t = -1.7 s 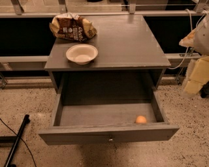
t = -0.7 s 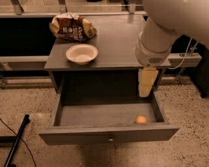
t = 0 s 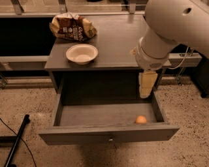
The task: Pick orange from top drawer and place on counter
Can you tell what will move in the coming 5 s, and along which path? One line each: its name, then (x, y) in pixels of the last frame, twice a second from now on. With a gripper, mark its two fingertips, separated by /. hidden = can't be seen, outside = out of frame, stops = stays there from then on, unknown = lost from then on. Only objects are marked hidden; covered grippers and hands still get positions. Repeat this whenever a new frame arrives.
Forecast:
robot gripper: (131, 53)/(144, 97) (132, 65)/(153, 106) (130, 72)/(156, 110) (127, 76)/(157, 111) (123, 81)/(157, 113) (122, 83)/(156, 114) (119, 88)/(153, 117) (117, 91)/(153, 116) (116, 99)/(153, 115) (118, 107)/(155, 116) (120, 111)/(156, 119)

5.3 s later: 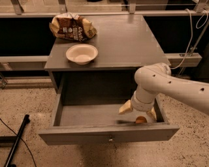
orange: (141, 121) (141, 121) (141, 121) (139, 121) (137, 121) (139, 118) (146, 112) (150, 92) (149, 77) (145, 64) (141, 51)
robot gripper: (120, 113)/(156, 120) (120, 116)/(156, 121) (121, 118)/(156, 122) (128, 121)/(149, 121) (130, 122)/(147, 121) (132, 118)/(148, 119) (138, 112)/(154, 115) (142, 92)/(158, 95) (141, 77)/(156, 80) (137, 64)/(153, 67) (134, 51)/(150, 53)

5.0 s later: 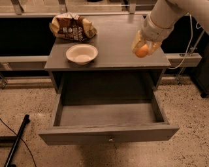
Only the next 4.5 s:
orange: (141, 51) (137, 49) (130, 45) (126, 46) (122, 48) (120, 49) (119, 50) (117, 48) (116, 48) (115, 48)
robot gripper: (134, 51)/(150, 53) (130, 50)/(144, 52) (123, 46)/(136, 47) (120, 47)/(133, 48) (116, 49)/(129, 49) (113, 50)/(127, 50) (111, 50)/(130, 50) (105, 43)/(139, 45) (108, 28)/(143, 38) (111, 19)/(145, 33)

